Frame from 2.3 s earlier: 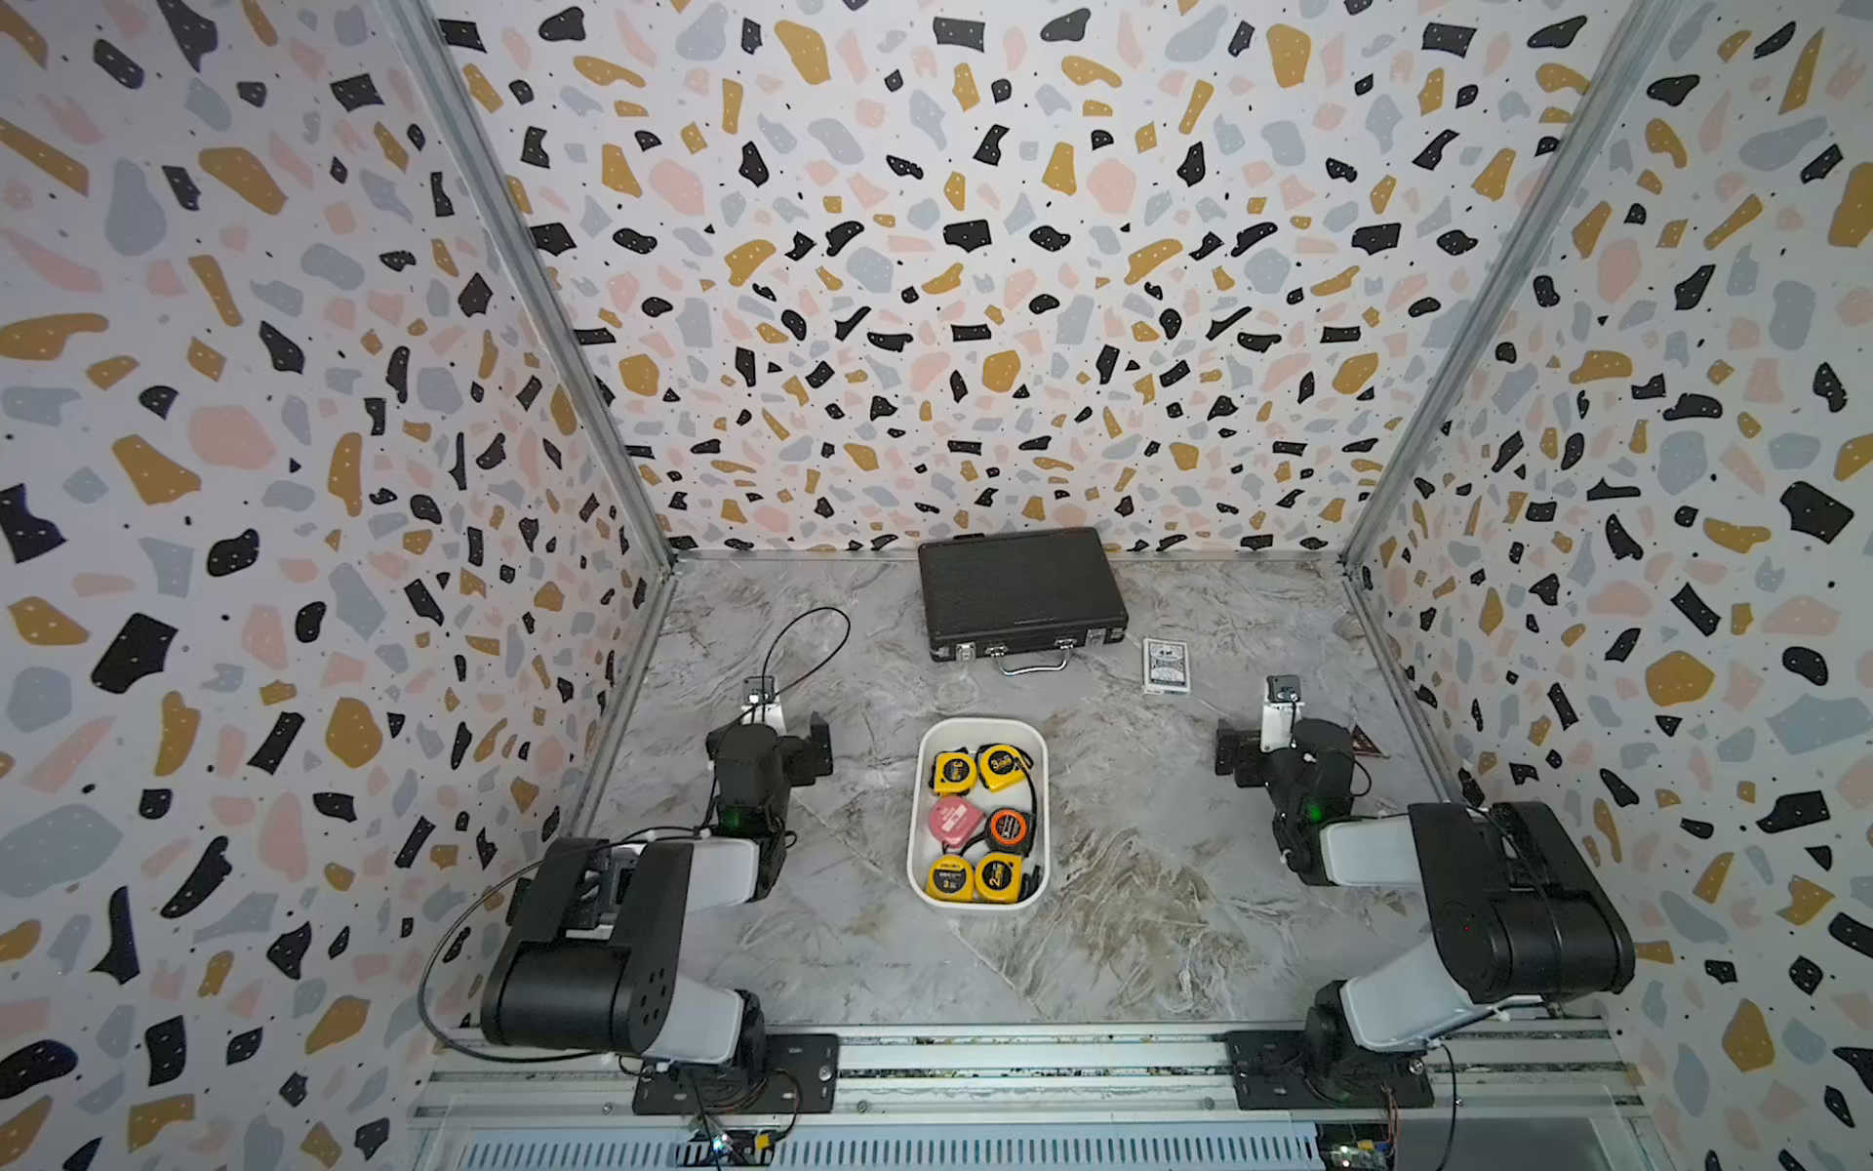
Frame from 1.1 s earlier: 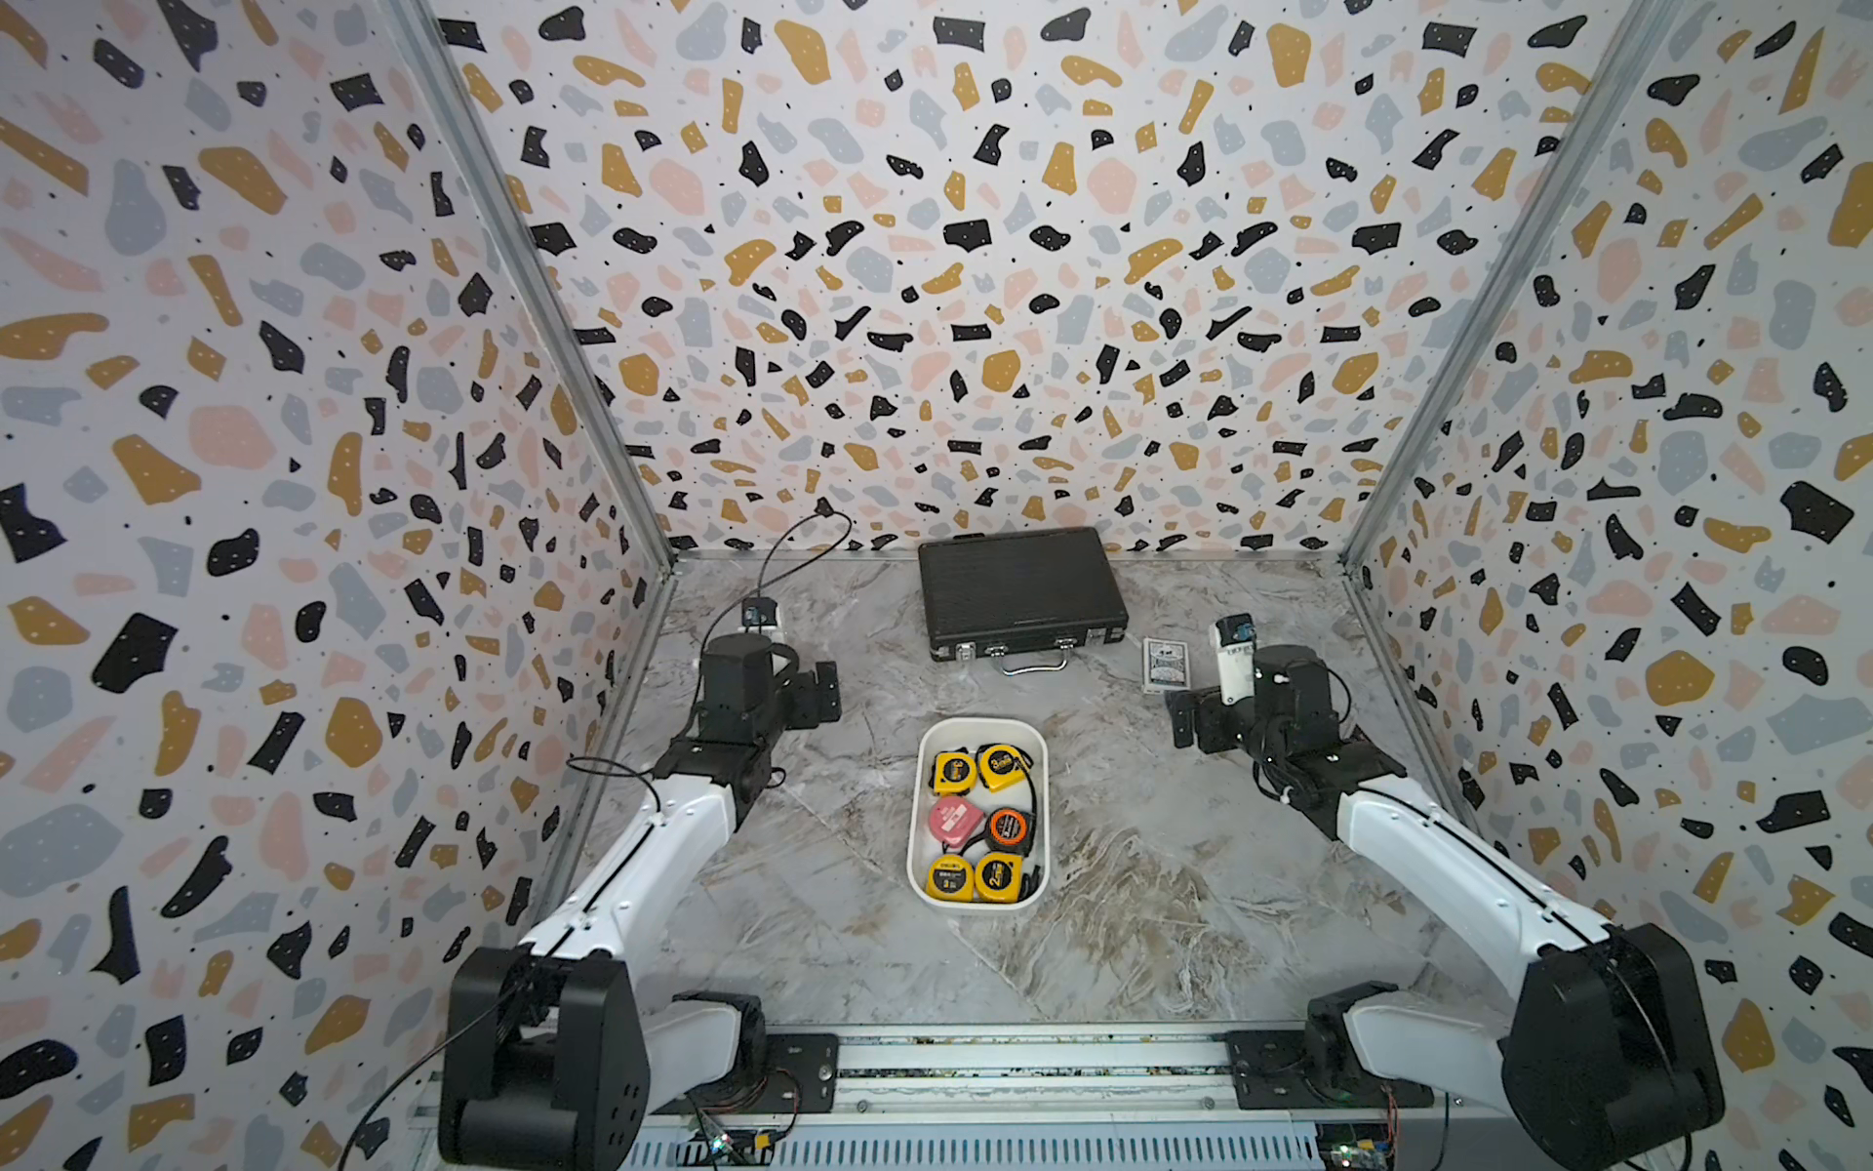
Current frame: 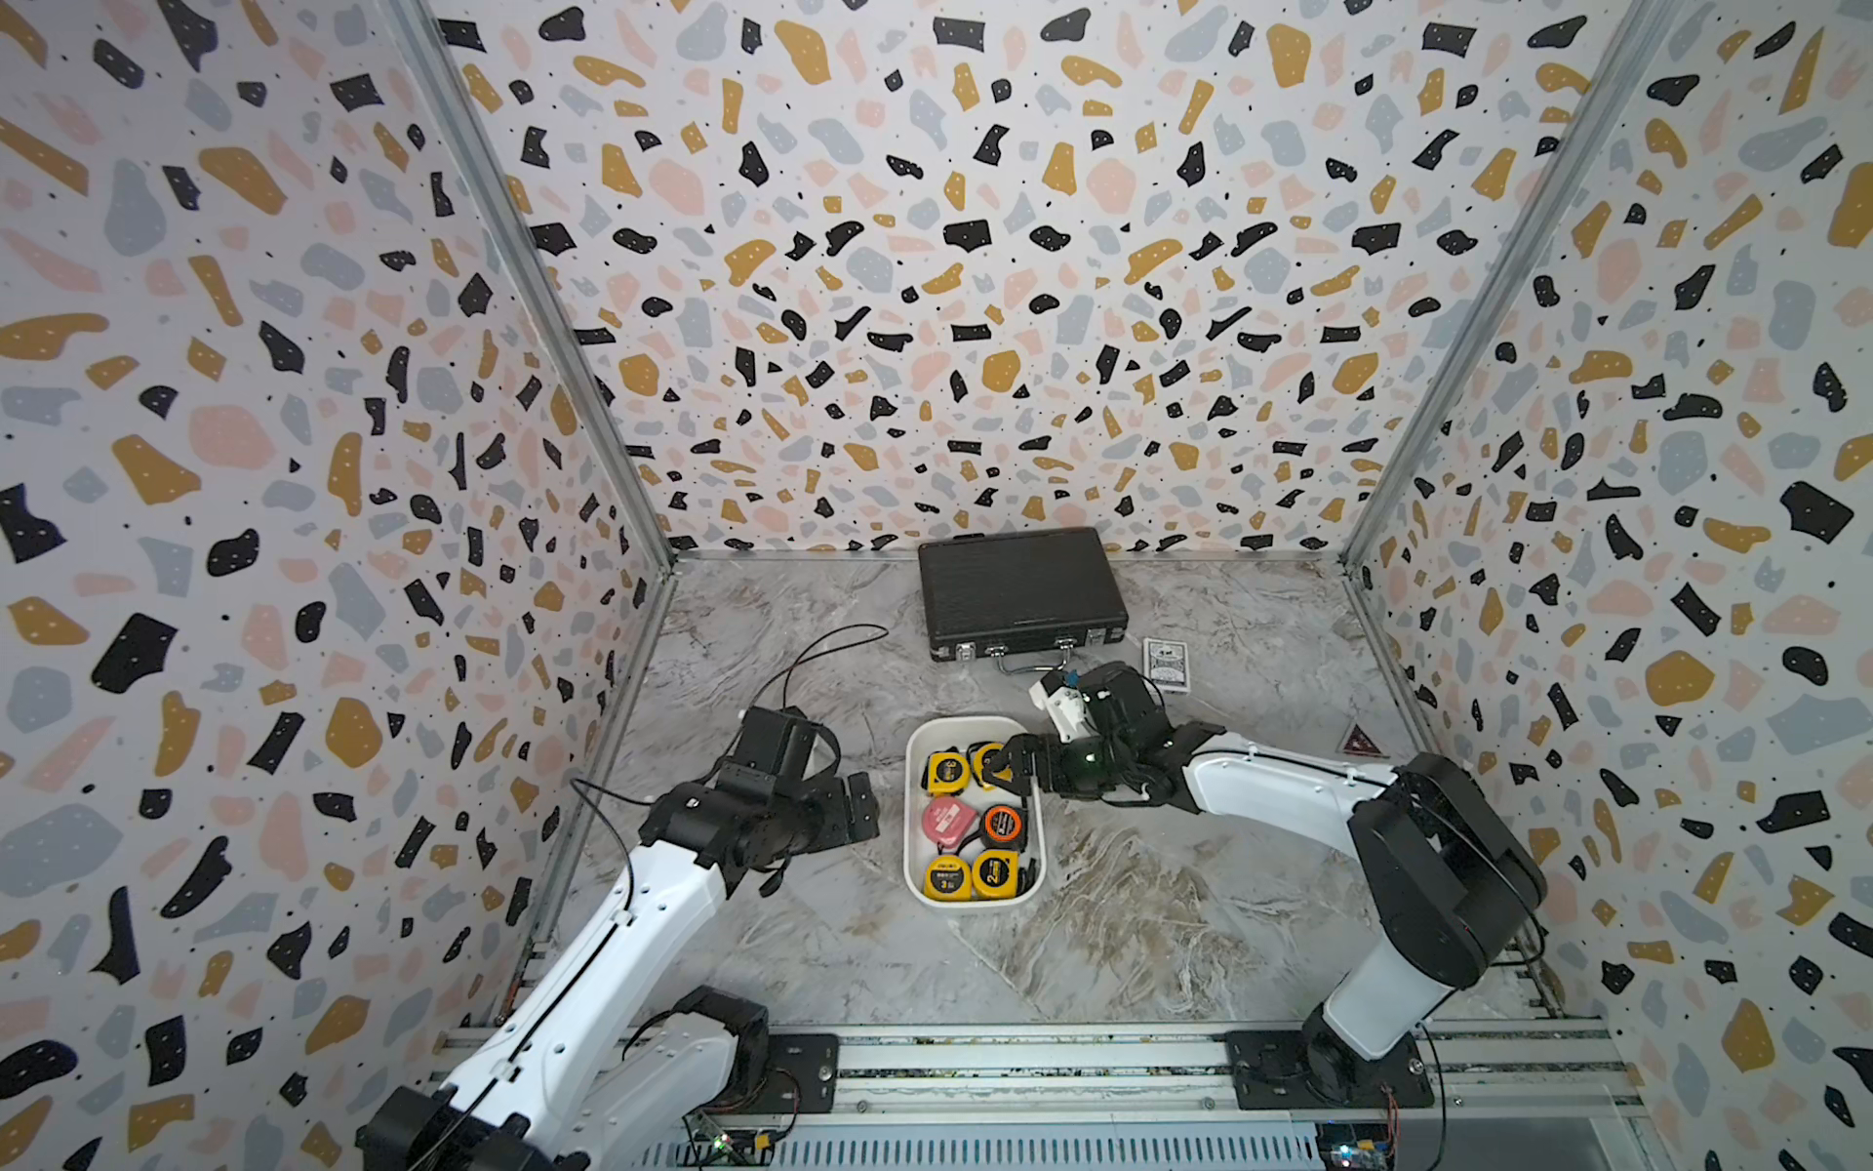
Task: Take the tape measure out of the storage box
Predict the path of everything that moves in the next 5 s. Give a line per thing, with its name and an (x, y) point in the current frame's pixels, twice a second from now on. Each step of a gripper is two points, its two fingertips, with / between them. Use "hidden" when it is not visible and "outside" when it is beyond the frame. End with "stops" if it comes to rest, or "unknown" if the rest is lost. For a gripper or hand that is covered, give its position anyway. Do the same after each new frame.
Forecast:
pink tape measure: (945, 823) (936, 826) (928, 828) (928, 828) (928, 828) (928, 830) (928, 831) (926, 833) (925, 830) (927, 799) (944, 751)
left gripper: (869, 776)/(878, 831) (894, 798)/(922, 822) (918, 815)/(964, 816) (908, 814)/(957, 822) (904, 819)/(954, 828) (904, 822)/(954, 832) (904, 824)/(954, 836) (904, 826)/(951, 837) (903, 821)/(948, 833) (903, 796)/(951, 799) (920, 759)/(968, 746)
right gripper: (992, 755)/(1007, 787) (1023, 760)/(1040, 791) (1060, 768)/(1080, 797) (1093, 778)/(1116, 805) (1095, 779)/(1118, 805) (1096, 779)/(1119, 805) (1097, 779)/(1120, 805) (1096, 779)/(1119, 805) (1093, 779)/(1116, 803) (1089, 770)/(1115, 798) (1082, 758)/(1113, 795)

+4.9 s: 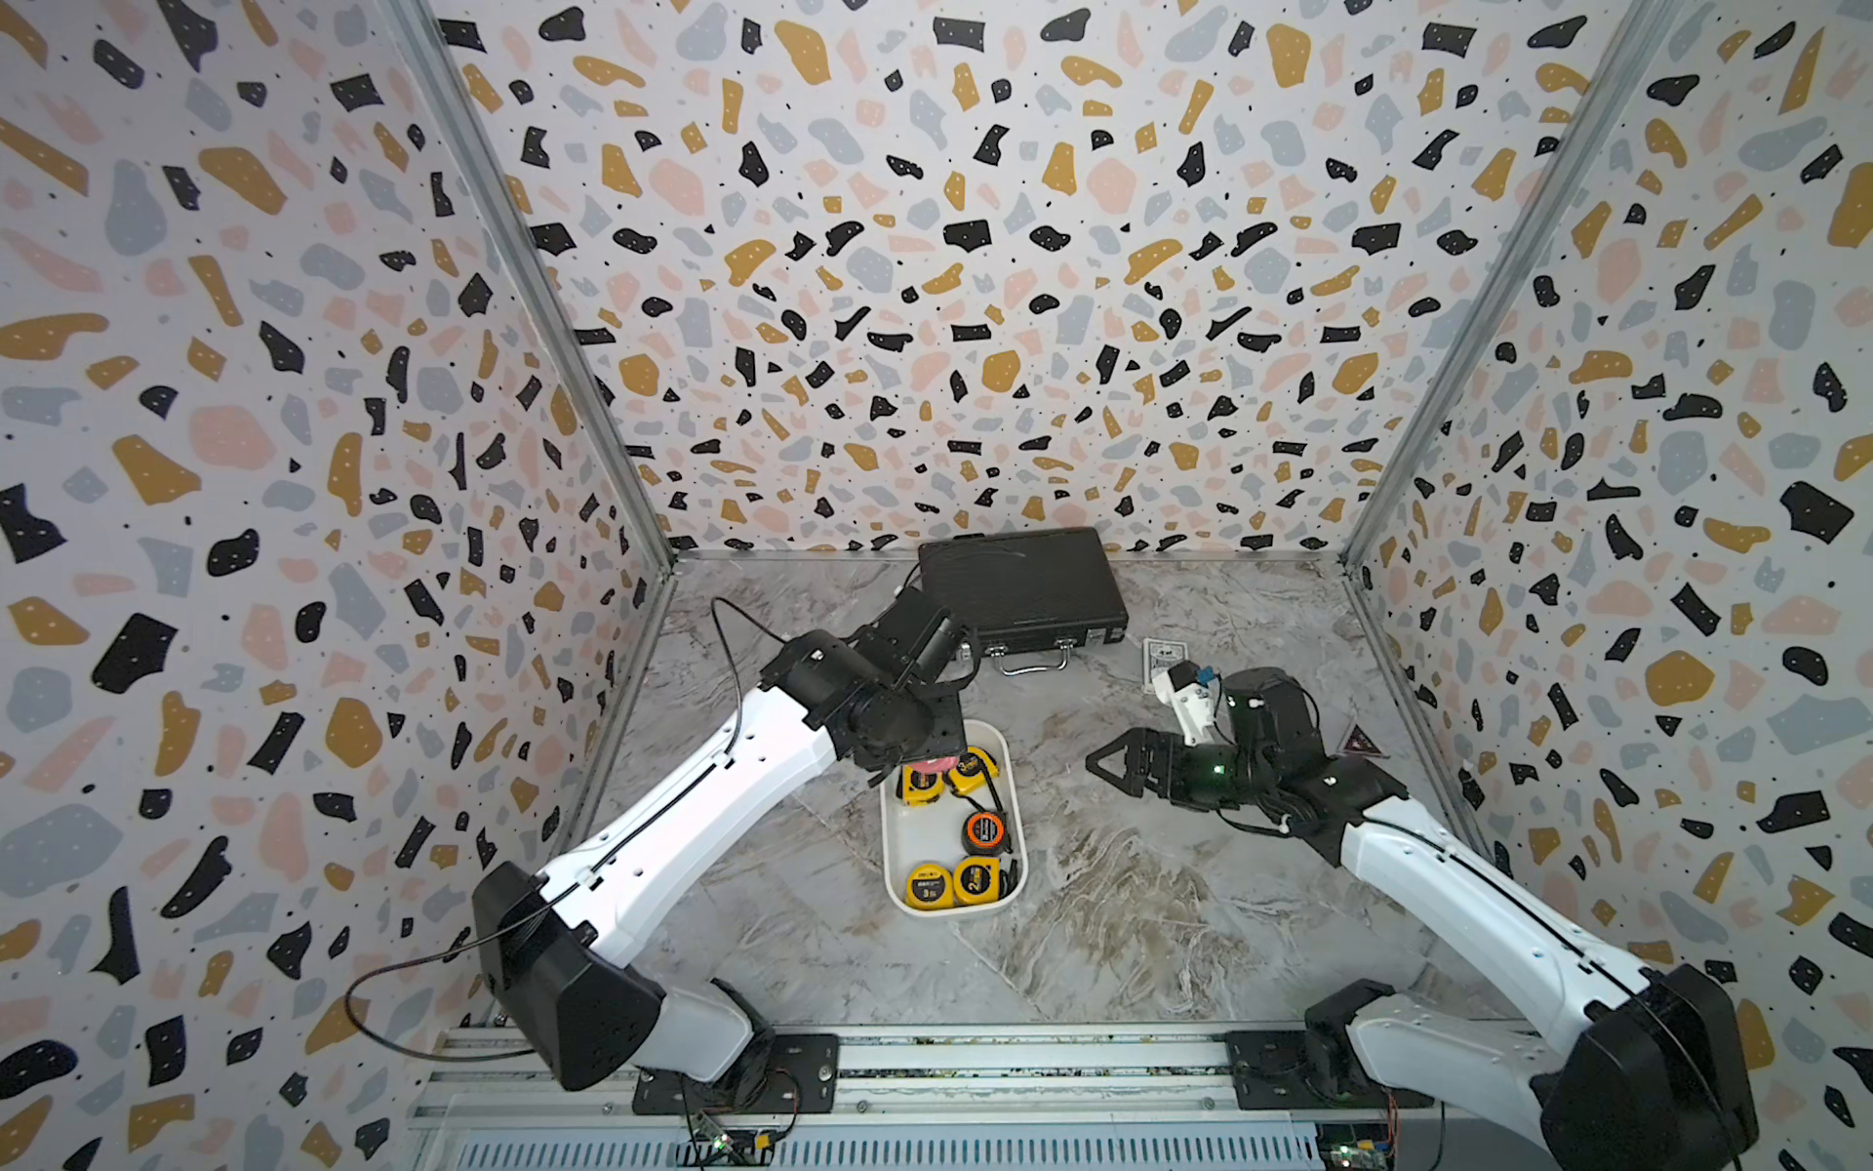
pink tape measure: (931, 755) (1019, 728) (1061, 726) (1078, 725) (1105, 709) (1140, 730) (1161, 763) (1166, 779) stops
left gripper: (904, 761)/(957, 752) (1007, 748)/(1033, 710) (1045, 744)/(1068, 706) (1057, 744)/(1081, 704) (1045, 744)/(1077, 699) (993, 784)/(1040, 748) (952, 822)/(1010, 798) (955, 829)/(1011, 809) (958, 835)/(1013, 821) (960, 837)/(1016, 837) (959, 837)/(1014, 837)
right gripper: (1086, 755)/(1115, 790) (1062, 768)/(1099, 816) (1061, 745)/(1090, 795) (1067, 724)/(1085, 762) (1100, 710)/(1114, 739) (1138, 729)/(1153, 753) (1161, 755)/(1175, 780) (1165, 763)/(1183, 796) (1170, 760)/(1199, 802) stops

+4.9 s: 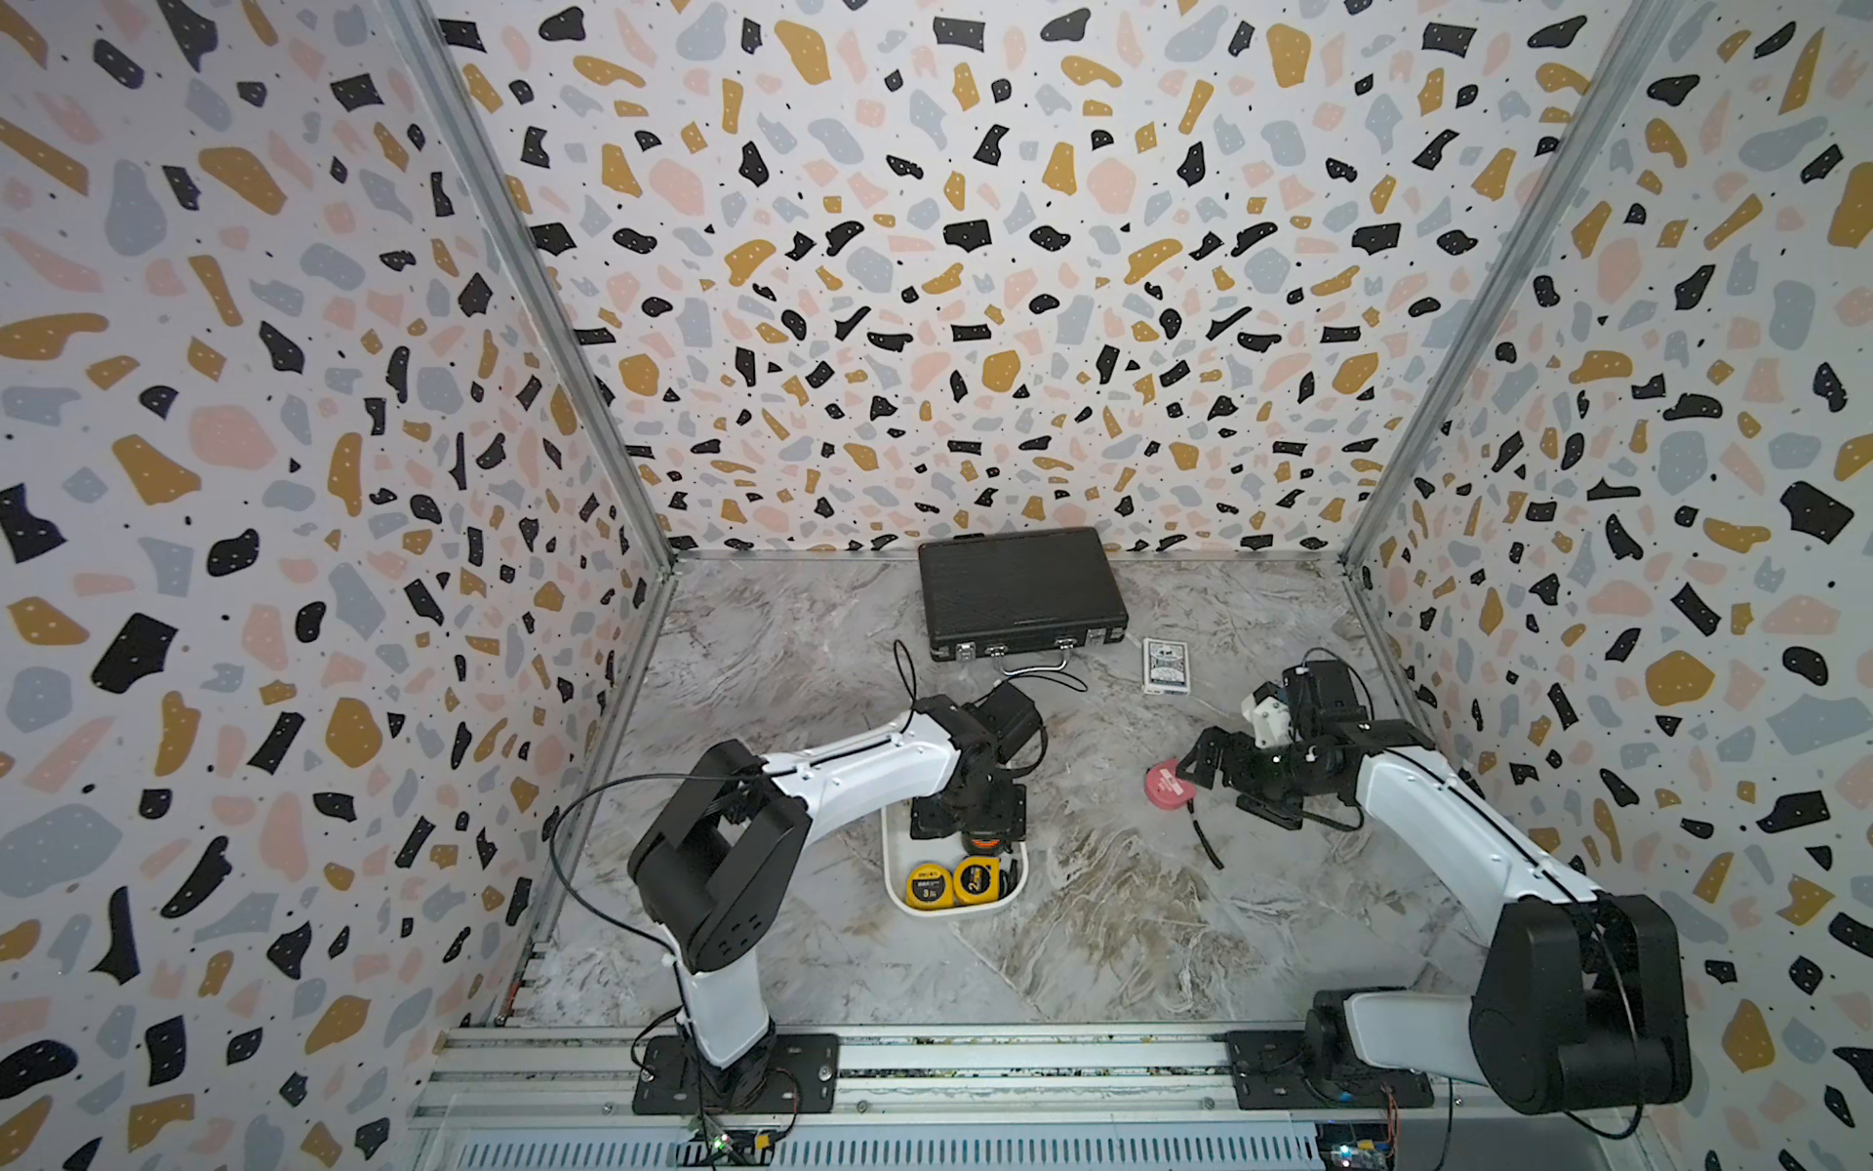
orange and black tape measure: (983, 831) (980, 834) (978, 834) (967, 802) (957, 769) (1009, 723) (1045, 712) (1057, 715) (1062, 717) (1069, 732) (1083, 773)
left gripper: (960, 837)/(1016, 837) (957, 837)/(1010, 837) (957, 837)/(1001, 837) (946, 812)/(992, 803) (934, 787)/(983, 770) (997, 744)/(1029, 711) (1033, 732)/(1062, 697) (1044, 733)/(1073, 696) (1042, 739)/(1081, 692) (999, 753)/(1038, 711) (945, 804)/(997, 772)
right gripper: (1182, 758)/(1212, 793) (1182, 758)/(1212, 793) (1176, 755)/(1206, 790) (1146, 750)/(1177, 787) (1116, 745)/(1148, 783) (1078, 741)/(1117, 787) (1069, 715)/(1100, 770) (1063, 708)/(1088, 756) (1067, 706)/(1081, 743) (1072, 718)/(1081, 749) (1089, 759)/(1098, 788)

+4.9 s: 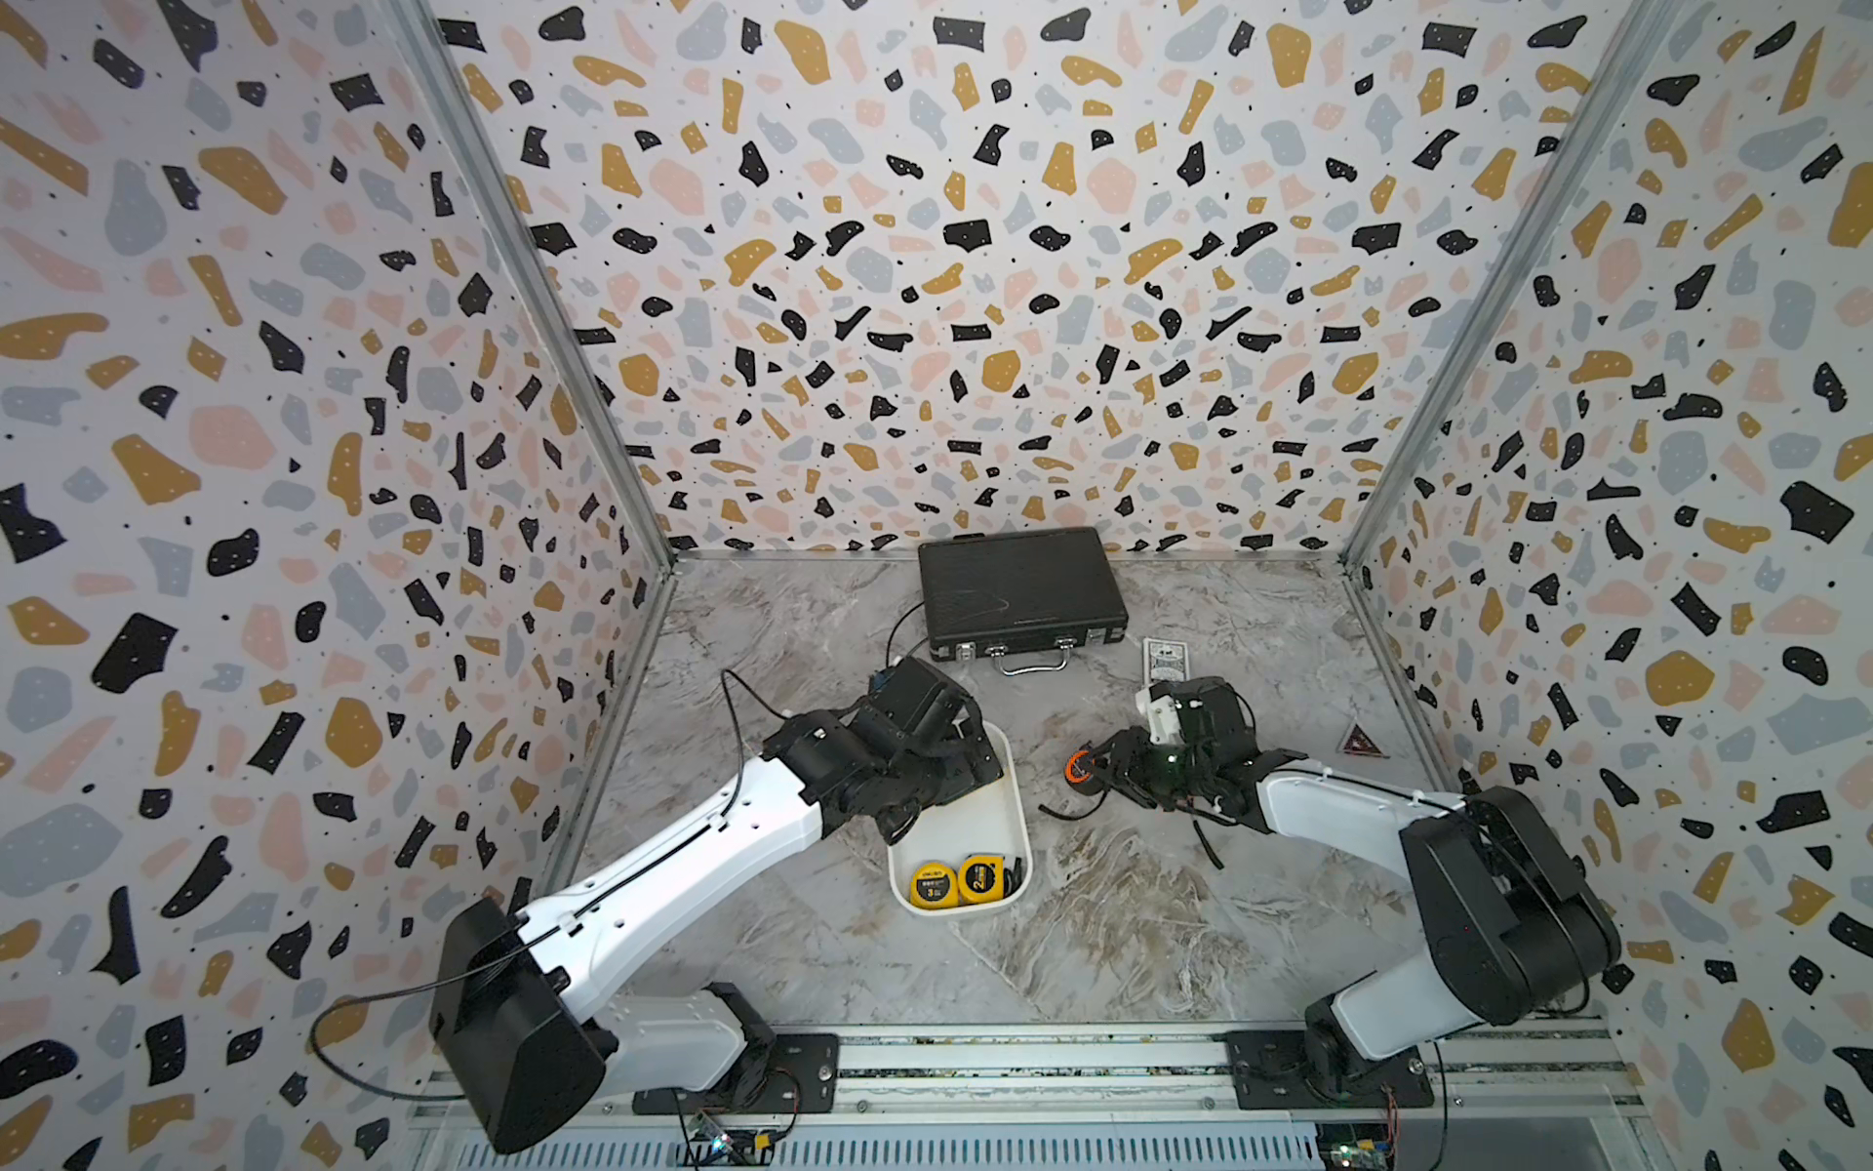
left gripper: (945, 802)/(998, 770) (942, 811)/(995, 782) (942, 805)/(1001, 784) (927, 796)/(989, 786) (901, 785)/(966, 787) (899, 785)/(962, 790) (898, 785)/(955, 790) (898, 785)/(949, 790) (898, 785)/(948, 790) (903, 778)/(953, 776) (963, 745)/(1010, 724)
right gripper: (1089, 755)/(1097, 785) (1092, 773)/(1100, 802) (1100, 773)/(1119, 808) (1108, 771)/(1132, 808) stops

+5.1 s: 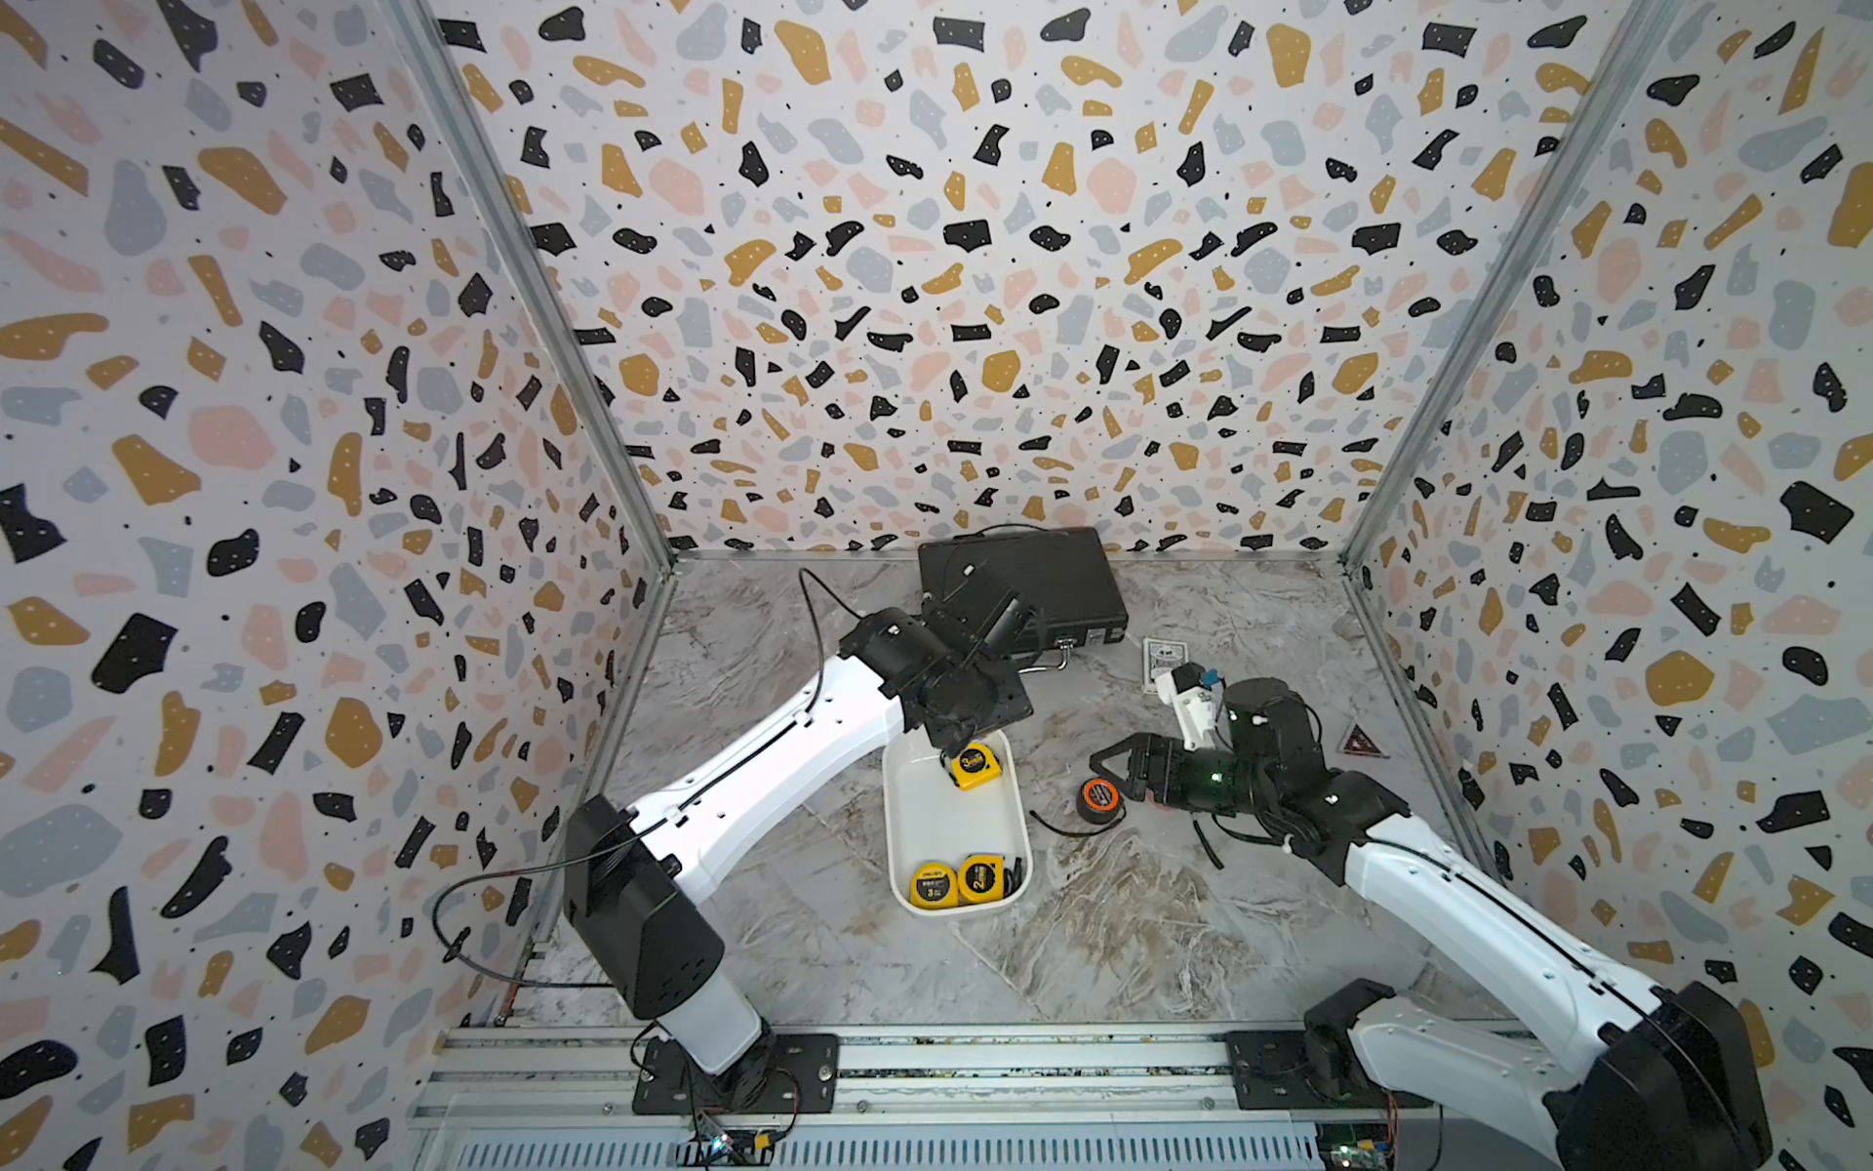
yellow tape measure: hidden (1058, 721) (1092, 724) (1104, 729) (1107, 742) (1096, 816) (1102, 874) stops
left gripper: (978, 738)/(1024, 711) (1047, 741)/(1095, 705) (1079, 745)/(1120, 704) (1088, 753)/(1128, 711) (1076, 757)/(1122, 708) (1010, 754)/(1052, 708) (975, 786)/(1023, 749) (960, 802)/(1013, 770) (954, 808)/(1010, 779) (947, 793)/(1012, 771) (945, 787)/(1014, 764)
right gripper: (1092, 752)/(1127, 796) (1097, 725)/(1135, 780) (1100, 720)/(1131, 774) (1110, 720)/(1126, 765) (1111, 730)/(1121, 767) (1105, 802)/(1108, 833) (1111, 859)/(1115, 887) (1112, 865)/(1119, 897) (1118, 864)/(1127, 905) (1116, 849)/(1136, 888) (1116, 843)/(1143, 878)

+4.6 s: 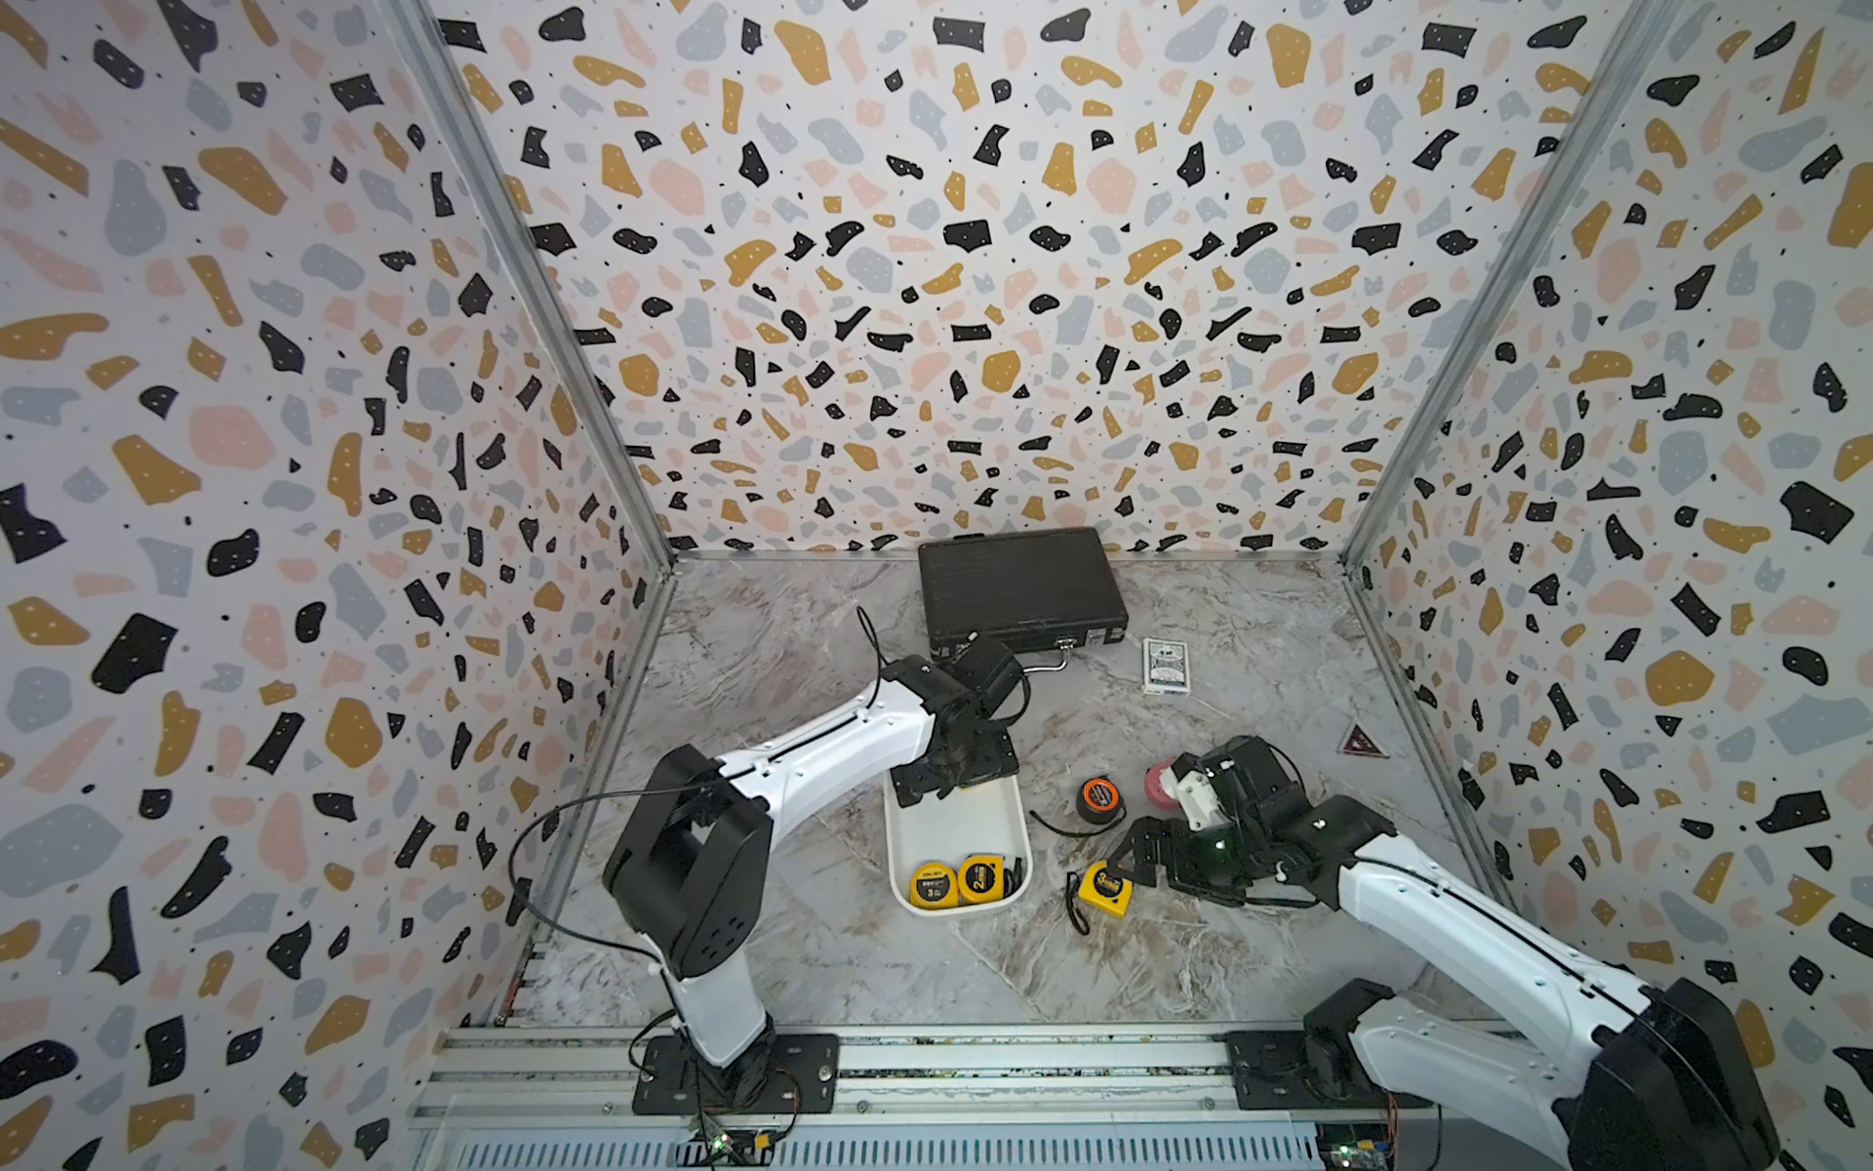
yellow tape measure: hidden hidden (974, 764) (979, 764) (976, 766) (986, 758) (1001, 748) (1044, 749) (1077, 749) (1092, 747) (1140, 782)
left gripper: (945, 790)/(1013, 770) (945, 787)/(1014, 763) (945, 785)/(1017, 758) (950, 782)/(1018, 756) (951, 779)/(1007, 758) (964, 773)/(1014, 747) (980, 767)/(1028, 732) (1024, 772)/(1064, 728) (1059, 769)/(1095, 725) (1072, 769)/(1110, 721) (1058, 778)/(1104, 721)
right gripper: (1115, 846)/(1138, 884) (1117, 842)/(1144, 877) (1116, 836)/(1145, 868) (1110, 834)/(1140, 864) (1107, 832)/(1136, 861) (1094, 808)/(1124, 842) (1080, 779)/(1109, 818) (1071, 750)/(1107, 795) (1082, 740)/(1112, 786) (1095, 738)/(1112, 776) (1146, 771)/(1154, 803)

